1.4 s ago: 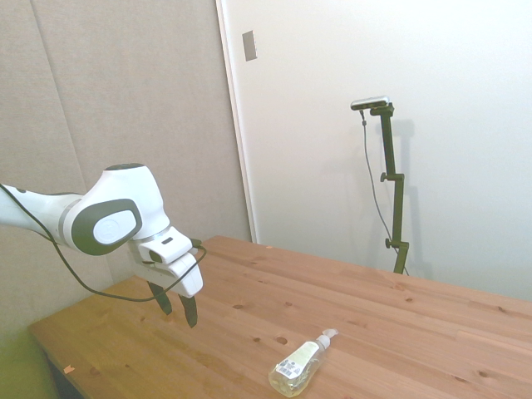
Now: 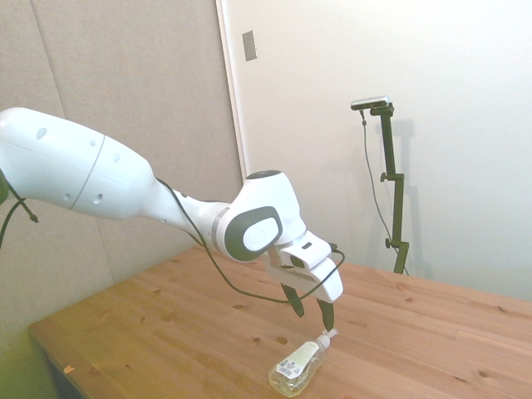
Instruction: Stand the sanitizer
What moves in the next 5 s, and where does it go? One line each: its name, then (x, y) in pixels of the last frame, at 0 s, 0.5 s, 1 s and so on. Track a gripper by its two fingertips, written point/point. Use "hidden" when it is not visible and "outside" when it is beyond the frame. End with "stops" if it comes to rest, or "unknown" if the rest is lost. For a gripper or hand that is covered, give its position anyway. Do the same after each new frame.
clear sanitizer pump bottle: (299, 366) (299, 366) (299, 366) (298, 360) (295, 344) (294, 324) (301, 288) (309, 272) (318, 269) (324, 269) (324, 271)
robot gripper: (301, 317)/(329, 331) (310, 325)/(335, 339) (318, 333)/(341, 347) (324, 332)/(342, 345) (325, 319)/(336, 326) (326, 300)/(330, 303) (322, 258)/(324, 261) (322, 239)/(324, 243) (325, 237)/(327, 240) stops

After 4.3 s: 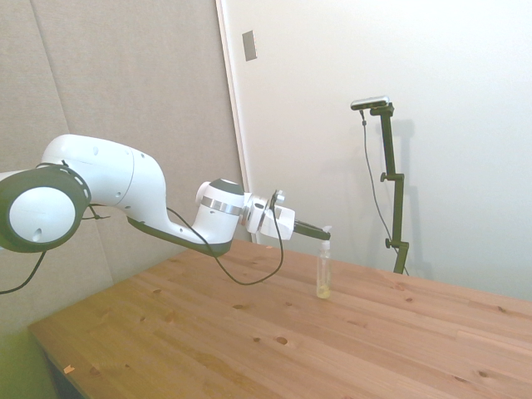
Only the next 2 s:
robot gripper: (327, 235)/(329, 238) (328, 237)/(330, 241) (324, 235)/(326, 242) (313, 242)/(314, 248) (297, 256)/(297, 259)

